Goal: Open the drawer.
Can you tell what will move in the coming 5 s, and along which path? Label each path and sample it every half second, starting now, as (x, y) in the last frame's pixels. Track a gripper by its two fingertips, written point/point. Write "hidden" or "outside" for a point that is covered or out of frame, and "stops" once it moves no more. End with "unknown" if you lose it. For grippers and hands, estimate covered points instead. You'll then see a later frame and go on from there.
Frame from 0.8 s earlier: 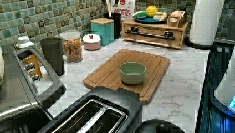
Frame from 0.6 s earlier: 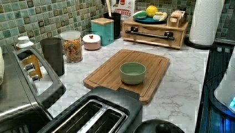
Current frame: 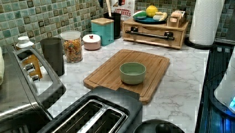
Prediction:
black robot gripper: (102, 8)/(120, 5) (109, 15)/(122, 14) (125, 18)/(135, 15) (135, 19)/(144, 14) (136, 20)/(143, 15) (139, 29)/(144, 23) (144, 36)/(147, 29) (142, 36)/(146, 30) (140, 37)/(145, 30) (139, 38)/(145, 32) (139, 43)/(146, 36)

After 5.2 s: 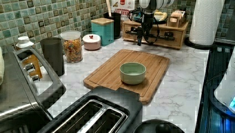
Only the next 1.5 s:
wooden drawer with black handle: (155, 33) (154, 34) (152, 36) (146, 40)
black robot gripper: (139, 46)/(146, 39) (138, 46)/(146, 39) (129, 51)/(138, 45) (120, 55)/(132, 50)

